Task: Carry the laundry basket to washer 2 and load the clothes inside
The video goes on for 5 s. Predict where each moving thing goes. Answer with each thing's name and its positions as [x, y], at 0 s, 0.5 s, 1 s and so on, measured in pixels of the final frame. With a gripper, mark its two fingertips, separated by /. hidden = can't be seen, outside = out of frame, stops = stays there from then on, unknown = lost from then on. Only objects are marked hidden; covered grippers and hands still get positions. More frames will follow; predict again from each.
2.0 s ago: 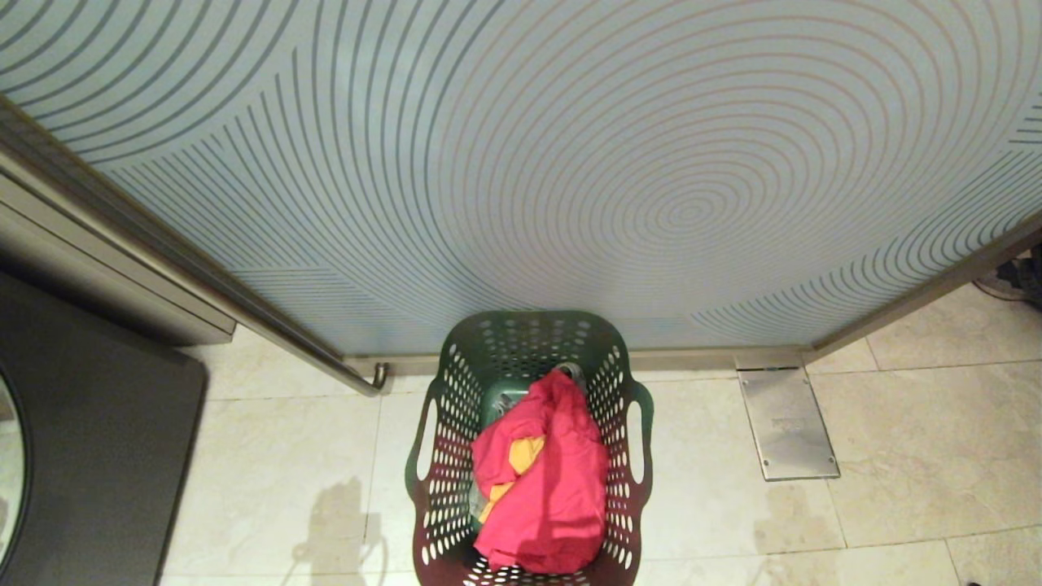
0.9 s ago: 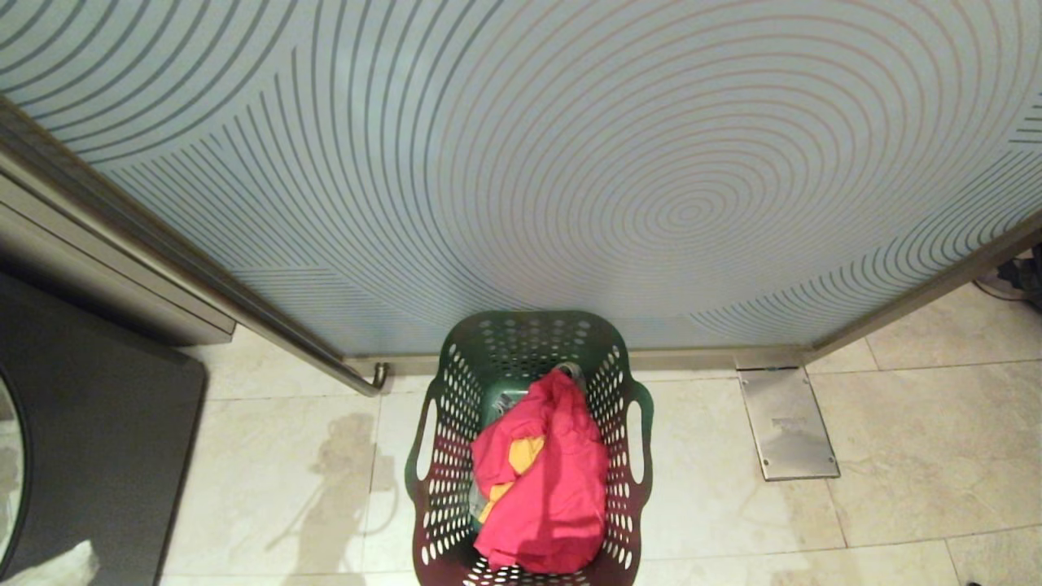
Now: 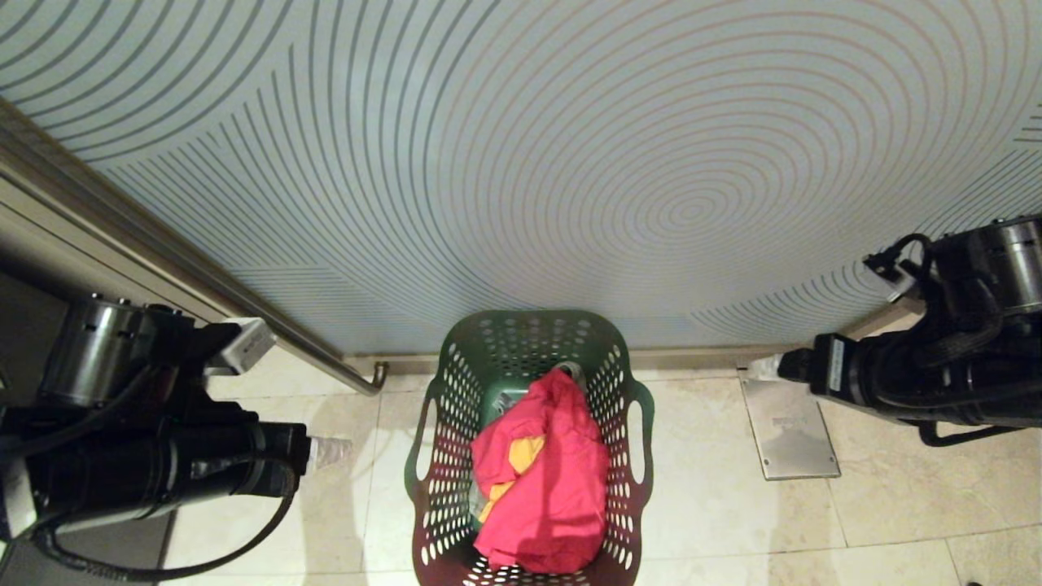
robot's left gripper: [285, 438]/[349, 444] [307, 451]/[380, 456] [343, 453]/[416, 460] [371, 444]/[440, 450] [390, 455]/[454, 461] [411, 455]/[471, 461] [421, 463]/[480, 466] [440, 462]/[465, 463] [460, 461]/[471, 461] [452, 462]/[462, 463] [451, 449]/[457, 449]
robot's right gripper: [753, 363]/[812, 384] [674, 379]/[739, 400] [616, 367]/[679, 386] [580, 381]/[643, 399] [561, 394]/[625, 412] [553, 404]/[618, 422] [547, 419]/[613, 434] [565, 428]/[597, 435] [580, 438]/[588, 440] [583, 425]/[592, 427] [581, 413]/[589, 415]

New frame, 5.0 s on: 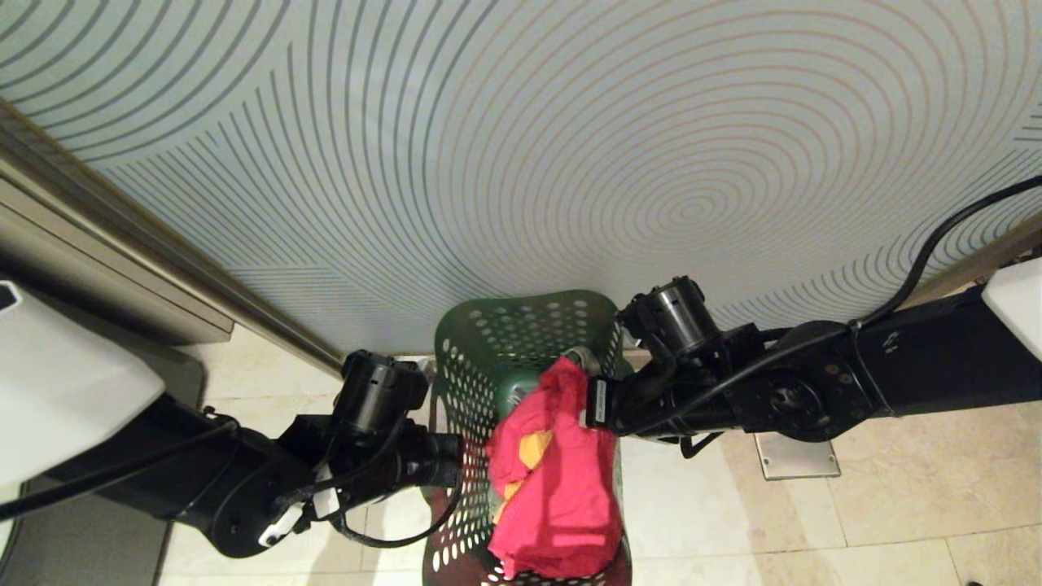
green laundry basket with clothes: [527, 449] [520, 448] [511, 451] [503, 460] [500, 477] [504, 480] [508, 484] [510, 487] stops
robot's left gripper: [451, 449]/[457, 449] [446, 450]/[452, 451] [437, 455]/[443, 455] [429, 465]/[435, 466] [431, 466]/[437, 467] [435, 469]/[441, 470] [441, 468]/[447, 470] stops
robot's right gripper: [581, 413]/[589, 415] [575, 412]/[584, 414] [563, 419]/[572, 420] [552, 424]/[562, 425] [555, 426]/[562, 427] [556, 430]/[562, 430] [565, 441]/[571, 441] [575, 443]/[581, 443] stops

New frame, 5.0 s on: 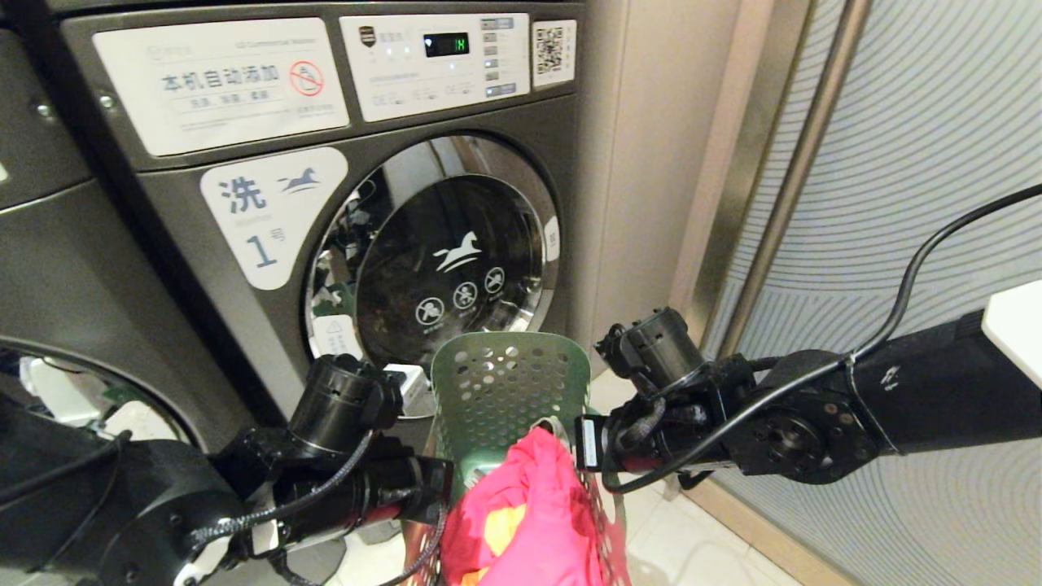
green laundry basket with clothes: [513, 492] [513, 492] [515, 492] [516, 493] [518, 495] [541, 489] [594, 485] [634, 491] [648, 499] stops
robot's left gripper: [445, 470]/[451, 471] [445, 470]/[451, 471] [445, 469]/[451, 471] [447, 470]/[453, 471] [449, 472]/[455, 474] [469, 454]/[475, 455] [527, 431]/[533, 432] [579, 449]/[584, 450] [597, 464]/[602, 466] [602, 471]/[607, 472] [605, 473]/[610, 475]
robot's right gripper: [575, 446]/[581, 447] [574, 447]/[581, 447] [575, 447]/[581, 448] [576, 451]/[583, 452] [576, 451]/[582, 451] [597, 445]/[604, 445] [652, 427]/[658, 427] [686, 434]/[691, 435] [697, 444]/[703, 445] stops

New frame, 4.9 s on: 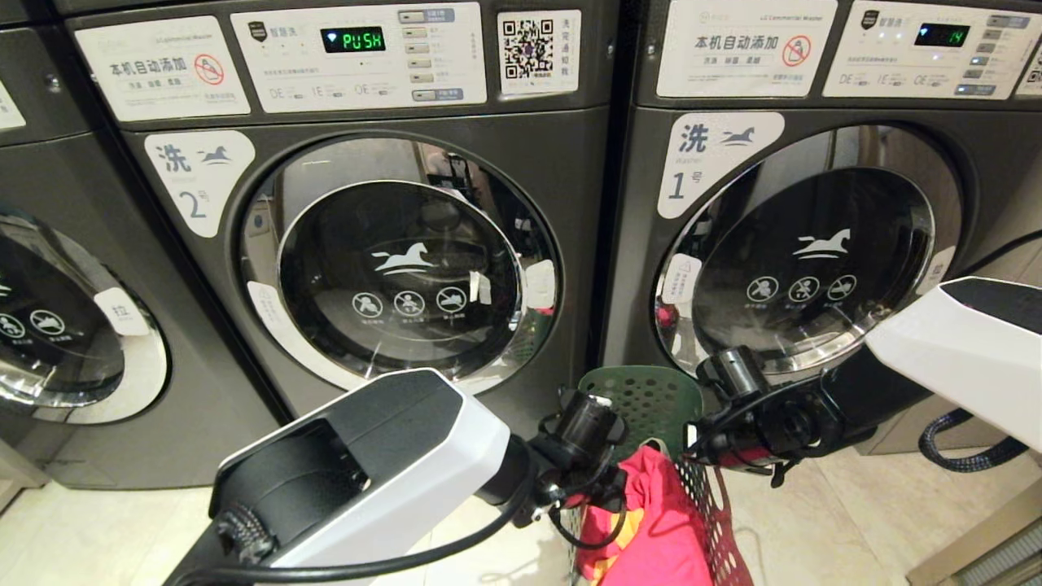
green laundry basket with clothes: [654, 501] [653, 495] [652, 487] [655, 483] [661, 479] [665, 479] [667, 479] [669, 479] [671, 480] [693, 474] [719, 467]
robot's left gripper: [603, 475]/[609, 477] [610, 471]/[615, 473] [610, 473]/[615, 475] [613, 468]/[618, 470] [614, 468]/[619, 470] [616, 468]/[621, 470] [617, 468]/[622, 469] [598, 460]/[635, 471] [564, 440]/[619, 454] [533, 425]/[593, 438] [520, 421]/[582, 433]
robot's right gripper: [698, 448]/[703, 449] [702, 447]/[707, 448] [698, 441]/[703, 442] [697, 438]/[703, 439] [698, 439]/[703, 440] [698, 439]/[703, 440] [699, 440]/[704, 440] [699, 441]/[704, 442] [727, 439]/[732, 440] [772, 431]/[778, 432] [802, 426]/[808, 426]

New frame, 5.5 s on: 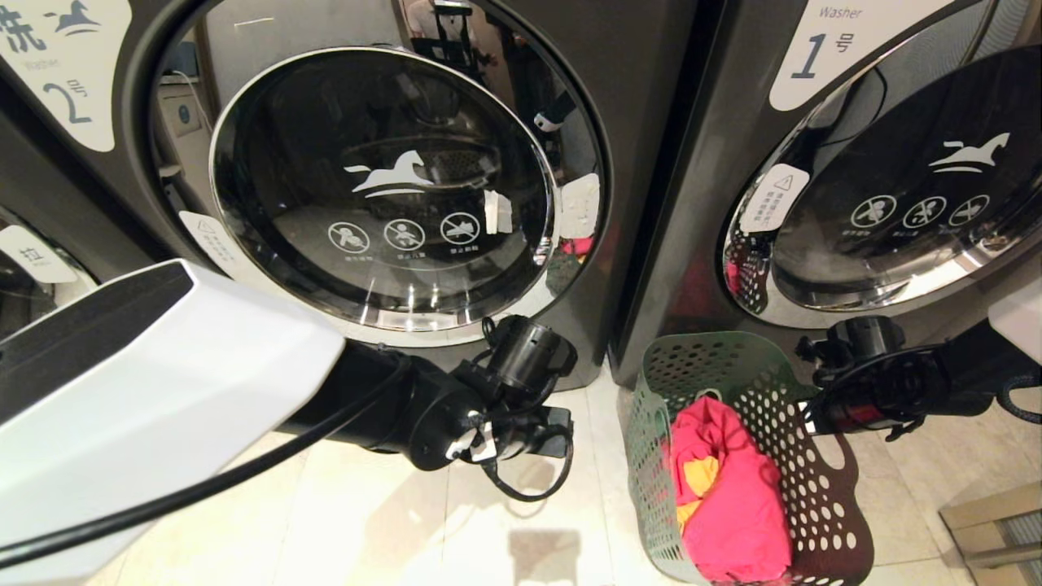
green laundry basket with clothes: [742, 461] [738, 462] [744, 462] [762, 462] [770, 461] stops
robot's left gripper: [510, 420]/[574, 431] [507, 415]/[571, 426] [503, 412]/[568, 422] [505, 410]/[571, 421] [505, 411]/[571, 421] [485, 384]/[556, 392] [410, 374]/[424, 374] [213, 415]/[216, 414] [21, 511]/[26, 509] outside outside
robot's right gripper: [815, 417]/[820, 416] [816, 419]/[821, 419] [836, 417]/[842, 416] [835, 424]/[846, 423] [820, 426]/[871, 422] [852, 408]/[930, 402] [935, 415]/[963, 413] [1020, 465]/[1025, 465] [1004, 553]/[1008, 553] outside outside

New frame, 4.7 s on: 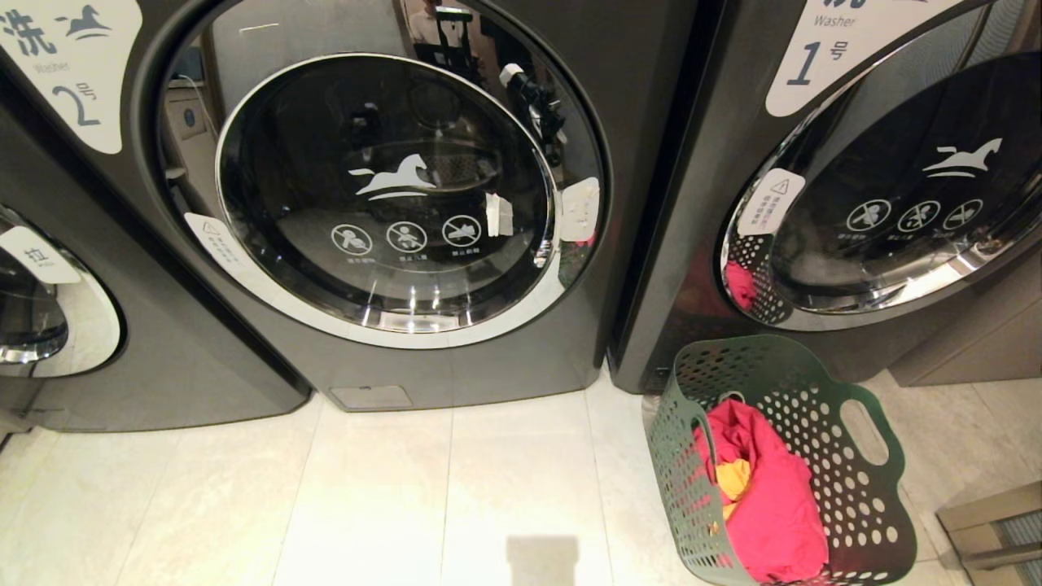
green laundry basket with clothes: [778, 461] [778, 461] [778, 461] [774, 468] [768, 479] [762, 491] [757, 504] stops

